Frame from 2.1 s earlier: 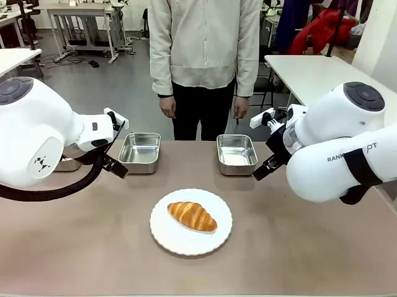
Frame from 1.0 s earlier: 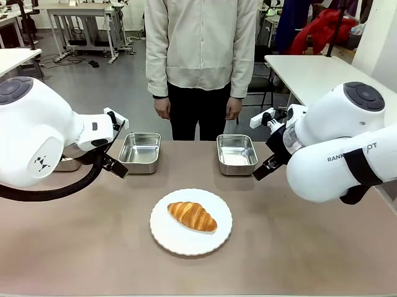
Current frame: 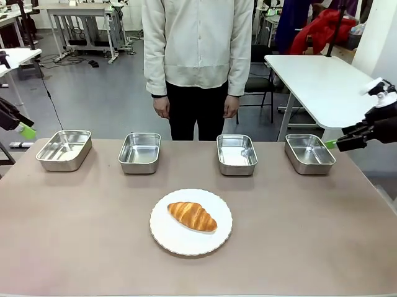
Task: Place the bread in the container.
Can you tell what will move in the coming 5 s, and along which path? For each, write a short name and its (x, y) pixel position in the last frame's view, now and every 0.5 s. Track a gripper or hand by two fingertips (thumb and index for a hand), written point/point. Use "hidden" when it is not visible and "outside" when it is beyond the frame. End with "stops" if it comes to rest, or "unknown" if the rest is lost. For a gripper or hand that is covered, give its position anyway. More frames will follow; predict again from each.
robot's left gripper: (25, 139)/(24, 128) (37, 135)/(34, 123) (22, 120)/(27, 108) outside outside outside outside outside stops
robot's right gripper: (343, 133)/(327, 144) (333, 132)/(317, 143) (342, 99)/(329, 107) (368, 93)/(360, 101) (391, 91)/(388, 99) (394, 87)/(391, 94) (394, 83)/(390, 91) stops

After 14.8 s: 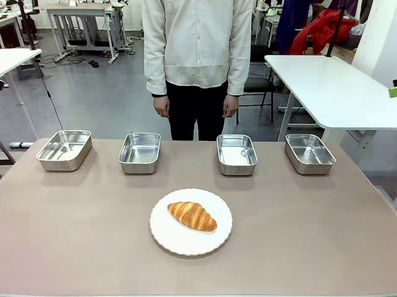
hand on the left: (168, 114)/(168, 118) (169, 113)/(168, 117) (169, 112)/(168, 116) (171, 109)/(171, 114) (175, 110)/(175, 114) (181, 112)/(181, 116) (180, 112)/(179, 116) (172, 113)/(171, 117) (164, 113)/(164, 117) stops
hand on the right: (224, 113)/(223, 118) (224, 114)/(223, 118) (228, 118)/(229, 123) (229, 123)/(236, 131) (231, 124)/(237, 133) (233, 123)/(236, 134) (233, 123)/(236, 134) (231, 124)/(236, 134) stops
robot's right gripper: (395, 84)/(390, 91) (395, 84)/(390, 91) (395, 84)/(390, 91) (395, 84)/(390, 91) (395, 84)/(390, 91) (395, 84)/(390, 91) (395, 84)/(390, 91) (370, 73)/(367, 82) (292, 102)/(286, 111) (245, 163)/(233, 181) (240, 170)/(228, 188)

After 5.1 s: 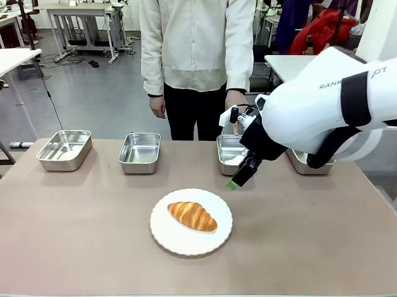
golden croissant: (192, 216) (192, 216) (192, 216) (192, 216) (192, 216) (192, 216) (194, 213) (195, 210) (195, 205) (199, 178) (207, 153)
robot's right gripper: (241, 169)/(229, 187) (225, 174)/(212, 192) (205, 187)/(189, 206) (199, 197)/(182, 216) (199, 203)/(183, 223) (199, 210)/(183, 230) (197, 210)/(186, 224) (196, 211)/(189, 219) (194, 212)/(189, 218) (193, 198)/(188, 202) (205, 153)/(199, 155)

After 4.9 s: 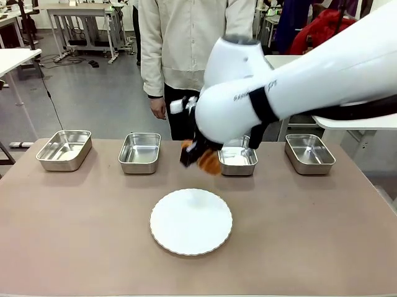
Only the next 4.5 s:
golden croissant: (202, 157) (227, 137) (239, 134) (241, 140) (238, 145) (234, 147) (234, 153) (234, 157) stops
hand on the right: (229, 123)/(236, 135) (228, 122)/(236, 135) (228, 122)/(236, 135) (228, 122)/(236, 135) (229, 123)/(236, 135) (229, 123)/(236, 135) (229, 123)/(236, 135) (230, 123)/(236, 135) (230, 120)/(235, 131) (229, 115)/(232, 120)
robot's right gripper: (200, 165)/(195, 167) (227, 131)/(221, 131) (239, 143)/(233, 142) (238, 145)/(232, 145) (238, 150)/(228, 150) (241, 148)/(223, 147) (248, 144)/(224, 143) (250, 144)/(226, 144) (250, 144)/(226, 144) (263, 132)/(236, 132)

